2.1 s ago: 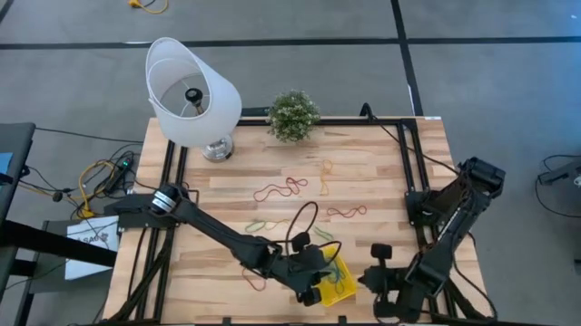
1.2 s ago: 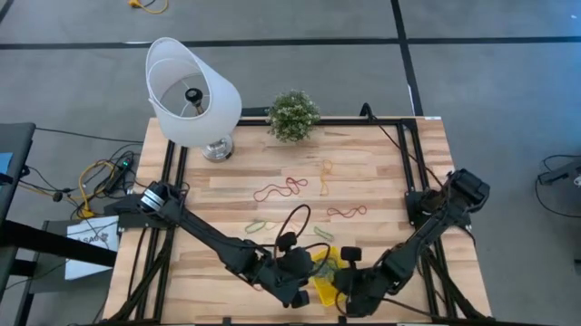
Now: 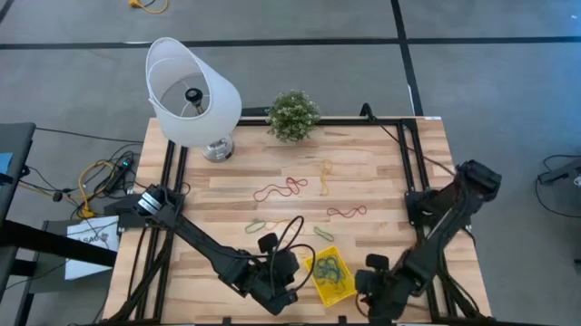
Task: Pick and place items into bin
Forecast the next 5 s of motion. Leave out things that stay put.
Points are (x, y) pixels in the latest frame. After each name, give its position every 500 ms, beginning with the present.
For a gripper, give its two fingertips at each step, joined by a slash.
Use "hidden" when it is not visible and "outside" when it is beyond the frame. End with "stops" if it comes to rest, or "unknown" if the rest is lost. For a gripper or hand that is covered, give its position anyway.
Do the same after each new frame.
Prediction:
robot's left gripper: (296, 260)/(298, 266) (295, 263)/(297, 269) (295, 262)/(297, 268) (291, 258)/(293, 264) (283, 236)/(284, 241) (282, 237)/(283, 242) (282, 233)/(283, 238) (285, 239)/(285, 239) (316, 279)/(316, 279) (335, 274)/(335, 274) (334, 270)/(335, 277)
robot's right gripper: (362, 300)/(362, 294) (361, 292)/(361, 292) (353, 289)/(353, 289) (347, 283)/(347, 283) (344, 280)/(344, 280) (345, 280)/(345, 280) (344, 281)/(344, 281) (344, 280)/(344, 280) (351, 270)/(351, 270) (359, 276)/(359, 276) (358, 274)/(358, 274)

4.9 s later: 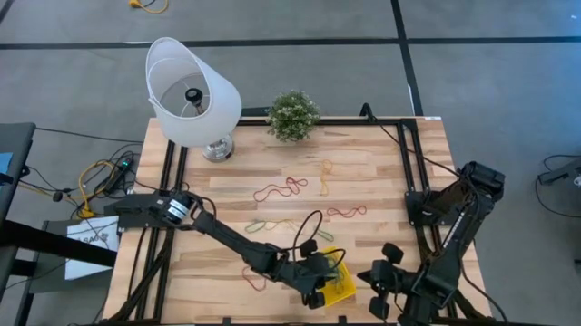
yellow rubber band: (280, 225) (280, 225) hidden hidden hidden hidden hidden hidden hidden (329, 273) (329, 273)
robot's left gripper: (334, 273)/(335, 277) (312, 237)/(314, 244) (275, 212)/(275, 219) (280, 218)/(280, 224) (282, 221)/(282, 222) (305, 248)/(305, 248) (337, 276)/(337, 276) (333, 268)/(334, 273) (333, 223)/(337, 232) (296, 163)/(301, 172) (297, 162)/(303, 172)
robot's right gripper: (358, 275)/(358, 275) (358, 274)/(358, 274) (358, 275)/(358, 275) (358, 276)/(358, 276) (357, 277)/(357, 277) (357, 278)/(357, 278) (356, 277)/(356, 277) (356, 277)/(356, 277) (356, 270)/(356, 270) (373, 202)/(373, 202) (345, 206)/(345, 206)

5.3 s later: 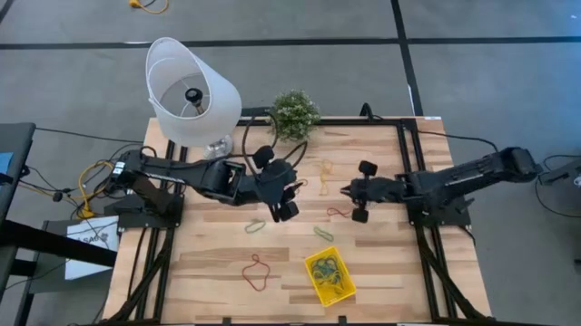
yellow rubber band: (325, 177) (325, 177) (325, 177) (331, 203) (337, 229) (342, 254) (339, 282) (334, 282) (331, 280) (329, 276) (329, 273)
robot's left gripper: (297, 171)/(302, 181) (295, 180)/(299, 190) (292, 190)/(297, 200) (291, 197)/(296, 207) (290, 196)/(295, 206) (286, 193)/(292, 203) (286, 194)/(292, 203) (286, 194)/(292, 203) (286, 194)/(292, 203) (286, 196)/(292, 206) (268, 199)/(273, 208)
robot's right gripper: (341, 191)/(341, 189) (329, 190)/(330, 182) (323, 198)/(323, 191) (324, 196)/(324, 194) (322, 193)/(322, 193) (343, 247)/(343, 247) (345, 277)/(345, 277) (340, 279)/(340, 279) (339, 278)/(339, 278) (334, 280)/(334, 278) (335, 275)/(332, 266)

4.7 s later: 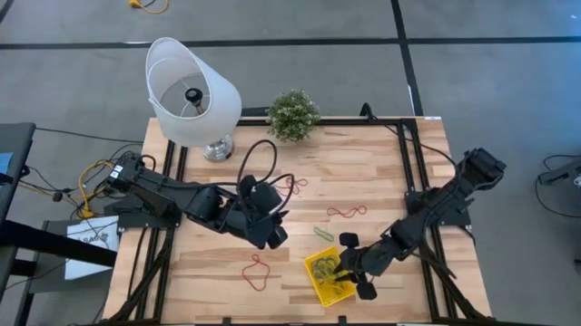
red rubber band: (295, 185) (295, 185) (295, 185) (295, 185) (295, 185) (295, 185) (320, 235) hidden hidden hidden hidden
robot's left gripper: (282, 202)/(288, 211) (255, 196)/(261, 205) (238, 195)/(244, 205) (236, 192)/(242, 202) (236, 193)/(241, 203) (236, 192)/(242, 202) (237, 192)/(242, 202) (238, 193)/(243, 203) (238, 192)/(244, 202) (234, 184)/(239, 195) (215, 170)/(220, 181)
robot's right gripper: (336, 280)/(334, 274) (339, 264)/(335, 254) (315, 207)/(314, 199) (292, 188)/(293, 182) (292, 183)/(294, 177) (296, 184)/(297, 184) (325, 238)/(325, 238) (332, 274)/(332, 274) (336, 282)/(336, 278) (345, 255)/(344, 250) (360, 213)/(360, 209)

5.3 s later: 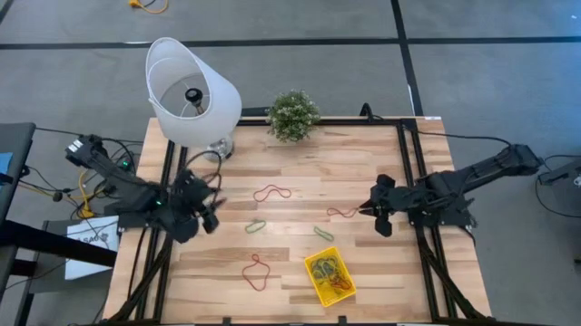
red rubber band: (347, 212) (347, 212) (347, 212) (343, 215) (344, 255) (338, 272) (334, 276) hidden hidden hidden hidden
robot's left gripper: (221, 189)/(226, 197) (239, 210)/(242, 218) (239, 210)/(242, 218) (240, 211)/(242, 219) (240, 209)/(242, 217) (237, 207)/(241, 214) (239, 221)/(241, 227) (248, 243)/(250, 250) (255, 258)/(256, 265) (253, 250)/(254, 258) (253, 249)/(254, 258)
robot's right gripper: (360, 211)/(361, 208) (360, 208)/(361, 205) (354, 209)/(355, 206) (346, 213)/(346, 213) (347, 258)/(347, 258) (334, 273)/(334, 273) (331, 281)/(330, 276) (329, 297)/(328, 292) (327, 294)/(326, 290) (322, 284)/(321, 279) (325, 282)/(324, 277)

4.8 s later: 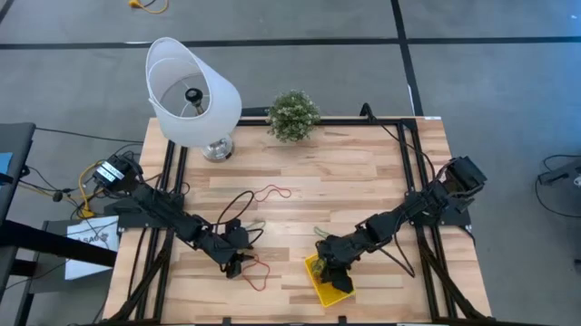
red rubber band: (256, 273) (256, 273) (256, 273) (256, 273) (256, 273) hidden hidden (323, 270) (328, 274) stops
robot's left gripper: (254, 249)/(254, 258) (254, 248)/(254, 256) (253, 252)/(254, 261) (261, 259)/(260, 268) (260, 258)/(260, 265) (277, 268)/(277, 268) (312, 268)/(312, 268) (323, 266)/(323, 266) (330, 268)/(329, 273) (310, 215)/(313, 223) (244, 168)/(246, 172)
robot's right gripper: (322, 281)/(321, 276) (332, 273)/(331, 268) (329, 279)/(329, 274) (330, 281)/(330, 276) (331, 281)/(330, 276) (331, 281)/(331, 276) (348, 273)/(348, 267) (349, 276)/(349, 270) (354, 282)/(354, 276) (353, 282)/(354, 276) (356, 268)/(357, 263)

